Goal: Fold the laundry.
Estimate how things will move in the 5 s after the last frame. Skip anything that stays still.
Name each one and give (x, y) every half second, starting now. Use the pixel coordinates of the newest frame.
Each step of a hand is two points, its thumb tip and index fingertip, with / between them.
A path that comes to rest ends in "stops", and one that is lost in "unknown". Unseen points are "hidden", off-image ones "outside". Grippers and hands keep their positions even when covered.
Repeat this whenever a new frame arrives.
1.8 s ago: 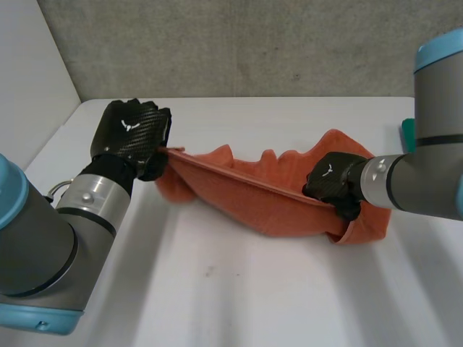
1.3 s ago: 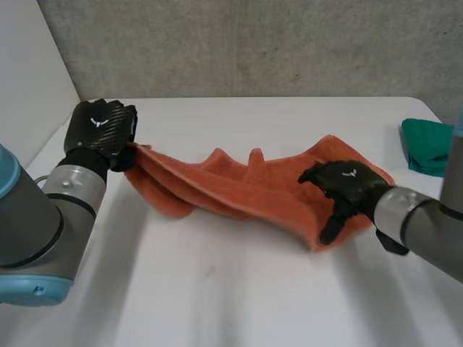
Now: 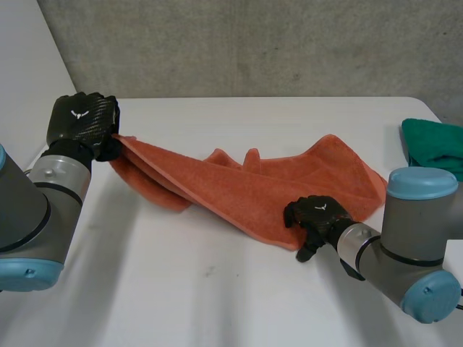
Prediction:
orange towel: (260, 189) (251, 171) (245, 163) (247, 157) (235, 65) (260, 186) (251, 183) (250, 182) (247, 178) (258, 182) (255, 146)
left robot hand: (118, 144)/(116, 133) (109, 127)/(107, 115) (111, 120)/(109, 108) (137, 120)/(139, 110) (110, 43)/(109, 34) (146, 177)/(149, 166) (125, 163)/(125, 152) (123, 162)/(122, 151) (123, 164)/(123, 153) (106, 165)/(108, 153) (109, 104)/(113, 90)
right robot hand: (301, 258)/(288, 223) (336, 195)/(321, 167) (365, 143)/(348, 121) (368, 120)/(349, 100) (359, 79)/(336, 48) (362, 219)/(329, 187) (366, 253)/(349, 209) (348, 250)/(338, 211) (350, 222)/(350, 199) (408, 176)/(394, 160) (418, 88)/(401, 72)

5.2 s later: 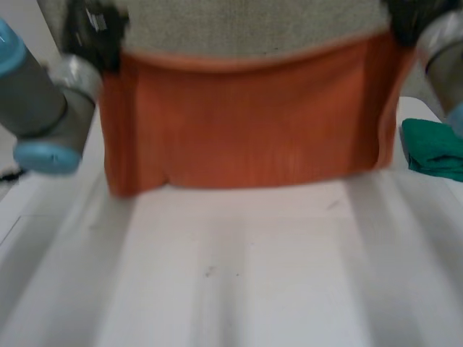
orange towel: (250, 119) (231, 75) (239, 184) (245, 210) (246, 194) (246, 197) (252, 199) (269, 205) (258, 206) (227, 209) (229, 209)
left robot hand: (117, 64)/(122, 49) (103, 95)/(109, 78) (99, 240)/(118, 217) (122, 223)/(135, 206) (142, 173)/(151, 142) (152, 190)/(165, 127) (161, 202)/(172, 133) (154, 197)/(164, 127) (139, 187)/(146, 115) (138, 189)/(145, 118) (168, 202)/(180, 133)
right robot hand: (405, 42)/(392, 25) (369, 80)/(350, 56) (405, 216)/(369, 193) (379, 210)/(353, 190) (353, 164)/(338, 132) (371, 191)/(356, 147) (381, 212)/(366, 184) (384, 186)/(363, 158) (300, 176)/(273, 146) (230, 214)/(205, 183) (297, 230)/(283, 204)

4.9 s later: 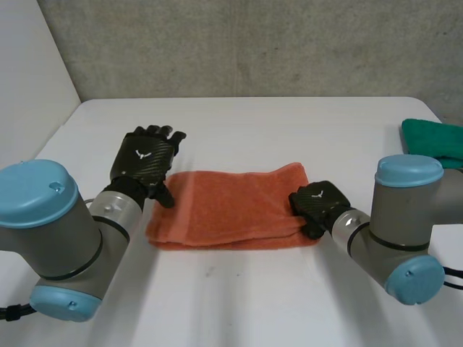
orange towel: (233, 209) (213, 209) (201, 210) (200, 210) (200, 210) (200, 210) (207, 207) (246, 191) (285, 176) (347, 155) (426, 131)
left robot hand: (171, 205)/(184, 135) (158, 192)/(167, 122) (161, 203)/(165, 137) (183, 217)/(192, 153) (201, 186)/(227, 107) (214, 167)/(248, 78) (215, 165)/(248, 77) (214, 167)/(246, 80) (213, 168)/(245, 82) (212, 173)/(242, 89) (211, 180)/(239, 100)
right robot hand: (307, 232)/(294, 210) (255, 224)/(237, 180) (223, 225)/(203, 169) (231, 229)/(216, 173) (258, 216)/(242, 155) (239, 245)/(217, 184) (218, 252)/(195, 197) (257, 225)/(235, 182) (296, 199)/(276, 166) (354, 172)/(343, 142) (426, 146)/(429, 111)

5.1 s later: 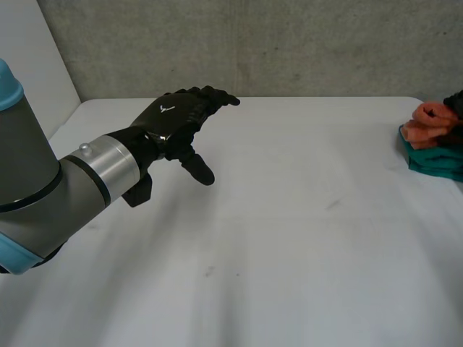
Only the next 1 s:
left robot hand: (211, 181)/(238, 102) (211, 178)/(239, 98) (182, 140)/(198, 53)

